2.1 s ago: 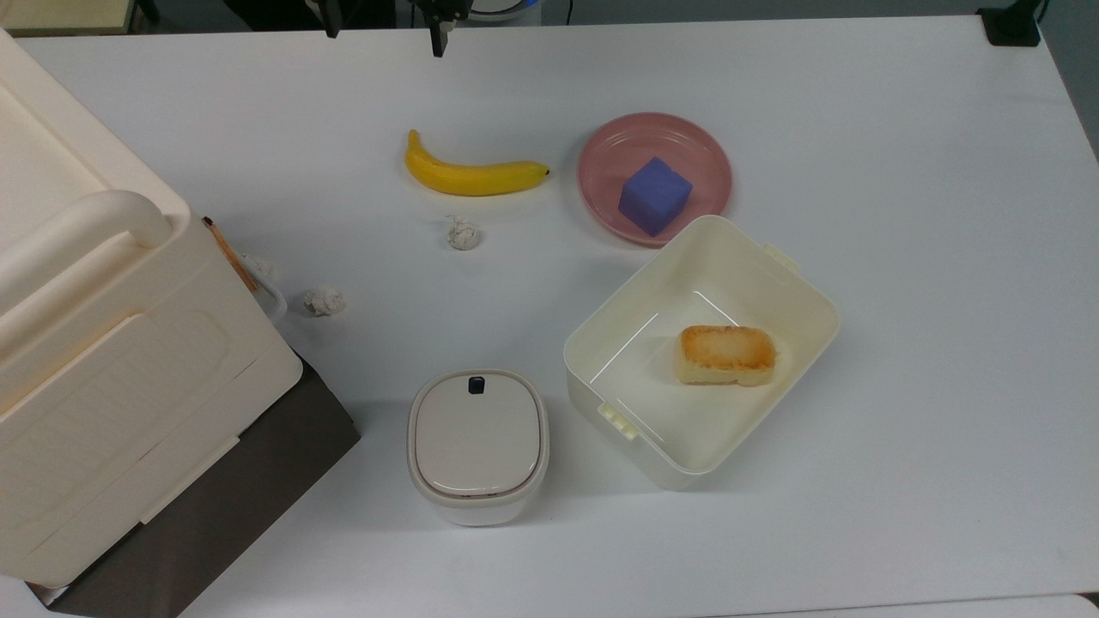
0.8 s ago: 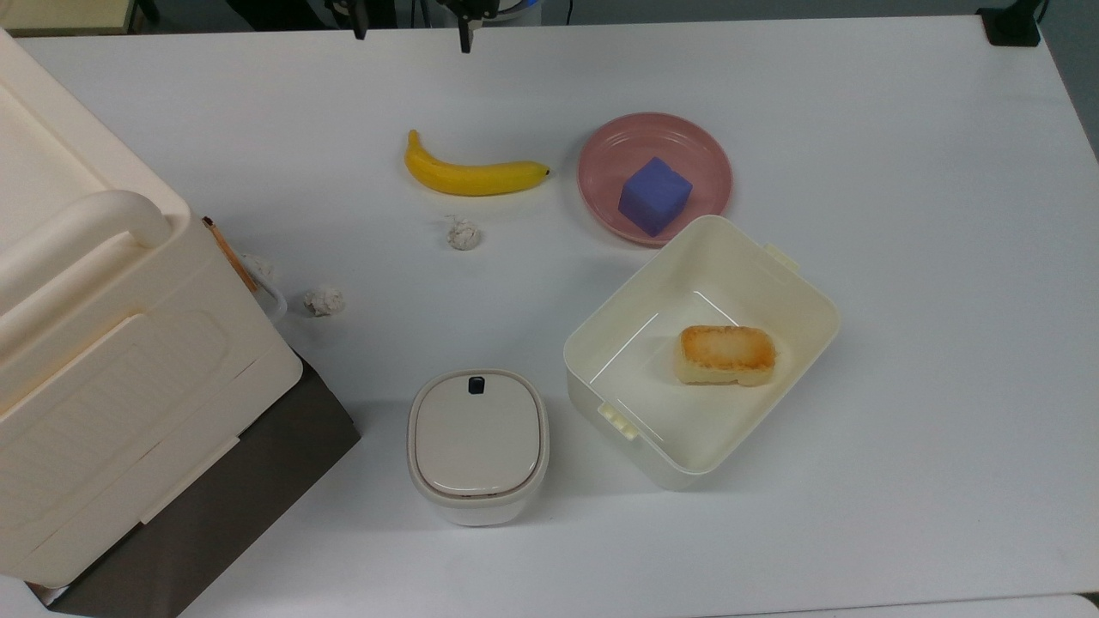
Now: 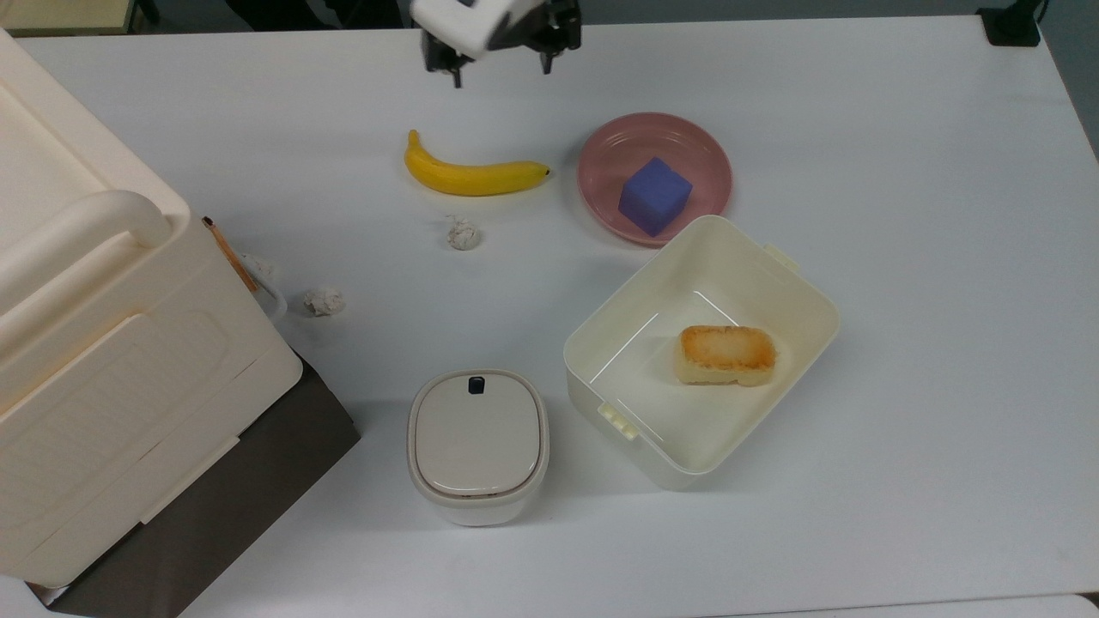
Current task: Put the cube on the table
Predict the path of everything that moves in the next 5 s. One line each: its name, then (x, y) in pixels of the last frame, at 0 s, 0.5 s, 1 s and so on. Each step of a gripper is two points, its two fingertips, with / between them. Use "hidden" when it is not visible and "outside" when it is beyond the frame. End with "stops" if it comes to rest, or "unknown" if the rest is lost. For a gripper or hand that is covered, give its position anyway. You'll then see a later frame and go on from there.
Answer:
gripper: (461, 81)/(541, 69) (542, 92)/(610, 63) (582, 134)/(638, 100) (594, 166)/(645, 133) (595, 193)/(647, 165) (608, 192)/(660, 165) (622, 185)/(674, 158) (638, 181)/(697, 158) (627, 185)/(687, 163) (626, 191)/(681, 172) (636, 194)/(672, 183)

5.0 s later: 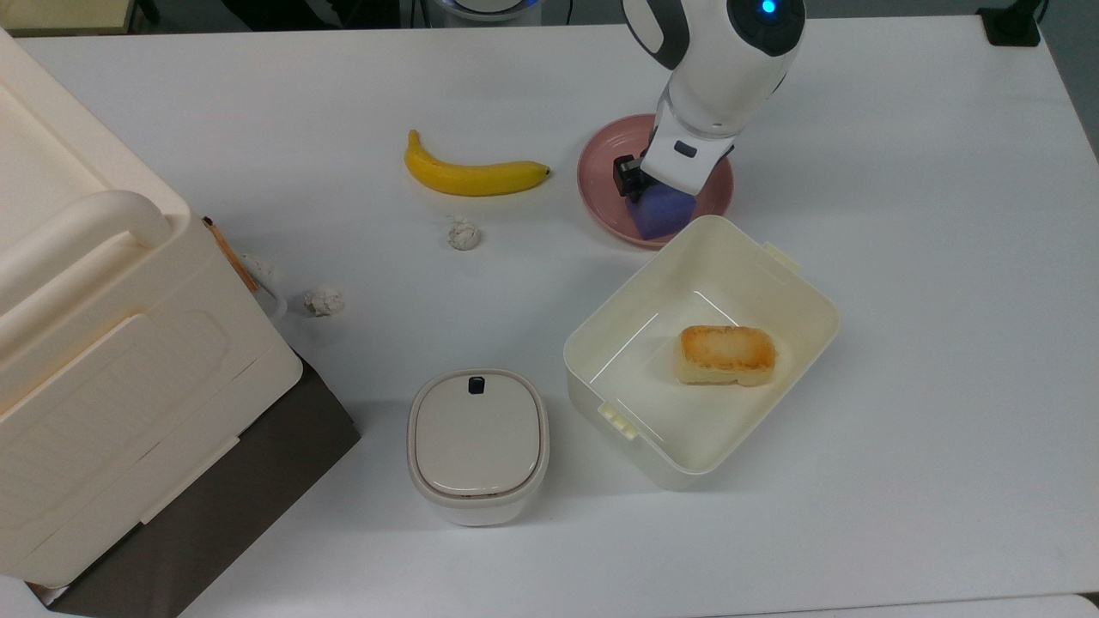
blue cube: (659, 204) (634, 204) (561, 211) (509, 216) (471, 231) (454, 292) (443, 304) stops
gripper: (636, 194)/(672, 184) (613, 193)/(655, 186) (535, 195)/(580, 196) (471, 199)/(516, 207) (455, 201)/(501, 211) (435, 197)/(511, 216) (421, 191)/(497, 213) (331, 85)/(416, 111) outside outside outside

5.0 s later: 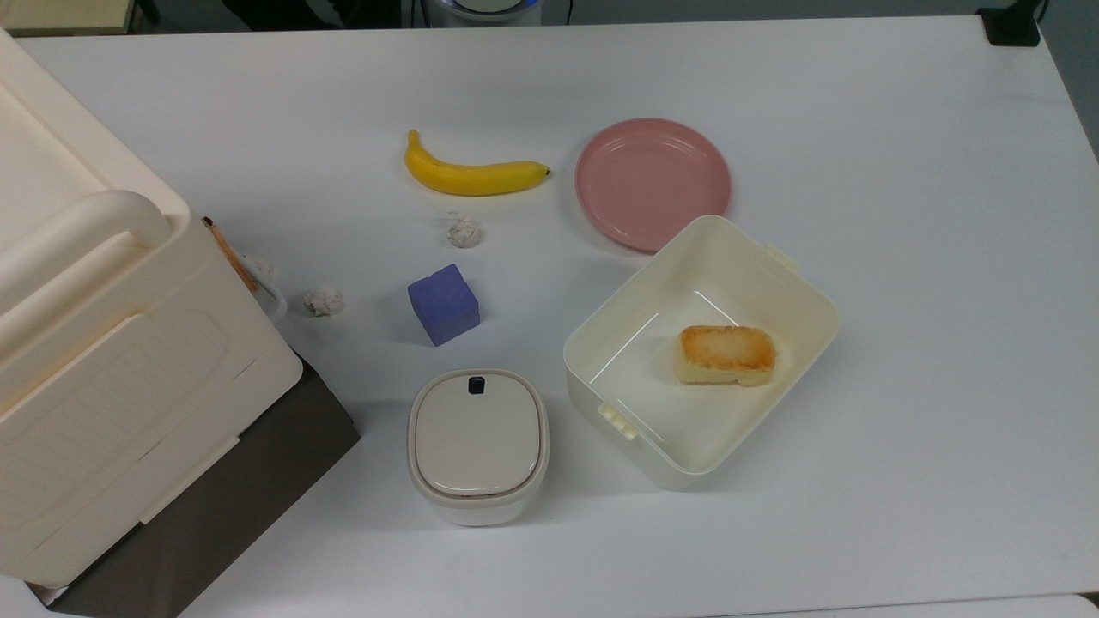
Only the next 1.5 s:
gripper: outside outside/(403, 13) (331, 18)/(428, 30) (334, 18)/(431, 30)

